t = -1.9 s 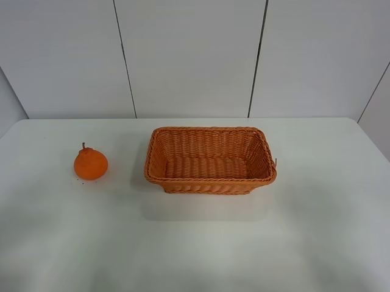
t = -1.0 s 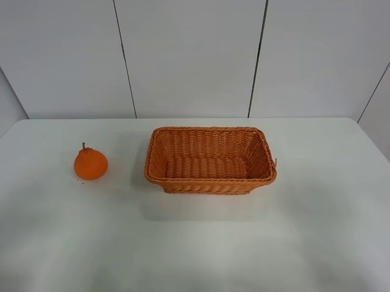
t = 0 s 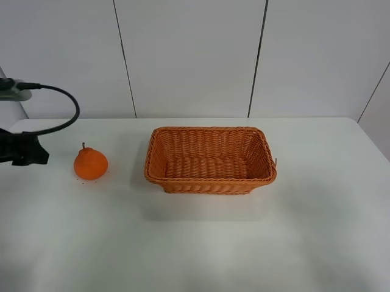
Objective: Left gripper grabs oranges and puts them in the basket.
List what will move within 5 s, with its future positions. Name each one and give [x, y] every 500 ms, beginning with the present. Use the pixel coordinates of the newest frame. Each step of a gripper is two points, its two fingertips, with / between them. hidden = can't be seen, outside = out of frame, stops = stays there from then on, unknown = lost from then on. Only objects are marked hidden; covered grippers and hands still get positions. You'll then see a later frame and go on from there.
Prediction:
orange with stem: [91, 164] [91, 164] [91, 163] [91, 162] [90, 160] [86, 147] [128, 133] [185, 125] [208, 137] [210, 159] [207, 161]
black left gripper: [46, 163]/[44, 150] [73, 148]/[69, 129] [94, 160]/[93, 142] [105, 167]/[109, 151] [89, 163]/[105, 153] [84, 148]/[100, 134] [126, 134]/[140, 122] [183, 128]/[199, 119] [207, 140]/[224, 133] [210, 159]/[228, 154] [211, 165]/[225, 156]

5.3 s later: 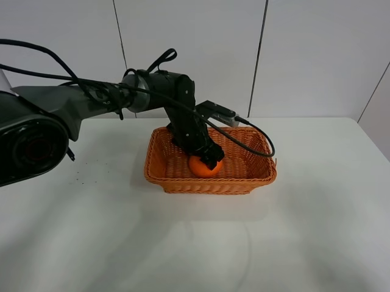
black left gripper: [212, 169]/[222, 156] [210, 150]/[221, 136] [197, 115]/[208, 99] [116, 73]/[123, 54] [57, 52]/[62, 31] outside outside outside outside outside outside

